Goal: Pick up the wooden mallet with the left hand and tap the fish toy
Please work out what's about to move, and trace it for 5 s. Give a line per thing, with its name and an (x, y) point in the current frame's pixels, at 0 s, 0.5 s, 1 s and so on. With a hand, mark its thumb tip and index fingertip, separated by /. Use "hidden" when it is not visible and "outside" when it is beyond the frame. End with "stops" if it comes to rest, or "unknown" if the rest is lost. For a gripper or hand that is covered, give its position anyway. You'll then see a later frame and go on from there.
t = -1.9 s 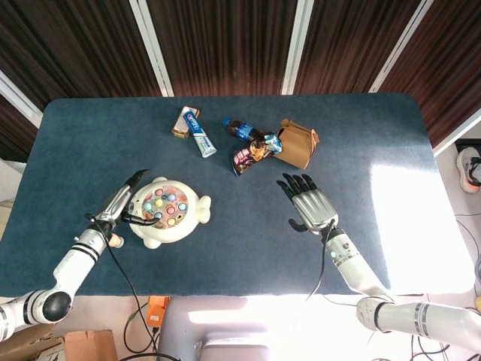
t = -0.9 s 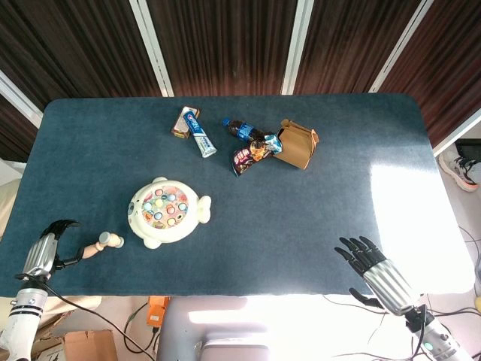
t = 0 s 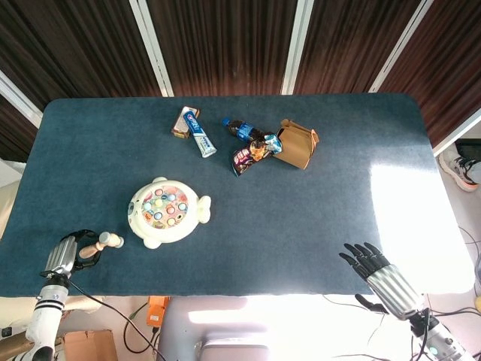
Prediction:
wooden toy mallet: (102, 244) (102, 244) (102, 244) (102, 244) (102, 244) (102, 243) (100, 240) (97, 233) (103, 221) (123, 213) (139, 208)
left robot hand: (99, 252)/(98, 235) (106, 249)/(104, 233) (108, 248)/(106, 233) (107, 248)/(105, 233) (106, 247)/(103, 233) (106, 246)/(100, 233) (105, 244)/(99, 230) (101, 236)/(93, 223) (107, 223)/(99, 210) (129, 216)/(121, 201) (141, 212)/(138, 196)

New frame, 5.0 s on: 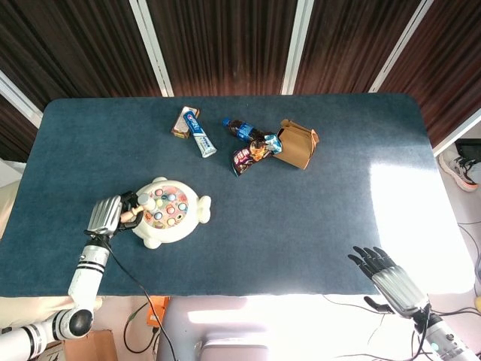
wooden toy mallet: (139, 208) (144, 199) (148, 199) (150, 196) (155, 195) (160, 196) (161, 197) (127, 209) (104, 234) (107, 244) (107, 245)
left robot hand: (141, 212)/(138, 196) (147, 202)/(142, 188) (151, 203)/(146, 189) (153, 200)/(148, 186) (158, 199)/(153, 185) (163, 200)/(158, 186) (164, 201)/(158, 187) (131, 212)/(126, 197) (107, 238)/(102, 223) (112, 247)/(107, 233) (112, 248)/(108, 234)

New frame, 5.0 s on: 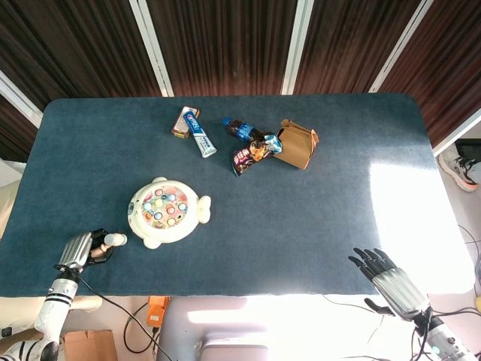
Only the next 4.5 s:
wooden toy mallet: (107, 245) (107, 245) (105, 244) (100, 237) stops
left robot hand: (112, 248)/(108, 234) (112, 249)/(109, 233) (111, 247)/(107, 230) (107, 241)/(100, 223) (106, 241)/(100, 222) (105, 241)/(99, 219) (106, 241)/(98, 215) (106, 241)/(96, 208) (99, 241)/(85, 198) (65, 275)/(49, 224)
right robot hand: (365, 299)/(348, 257) (365, 299)/(348, 257) (365, 299)/(349, 257) (365, 300)/(349, 259) (365, 301)/(348, 260) (364, 303)/(347, 261) (364, 303)/(346, 261) (364, 302)/(346, 260) (364, 303)/(346, 261) (382, 296)/(371, 253)

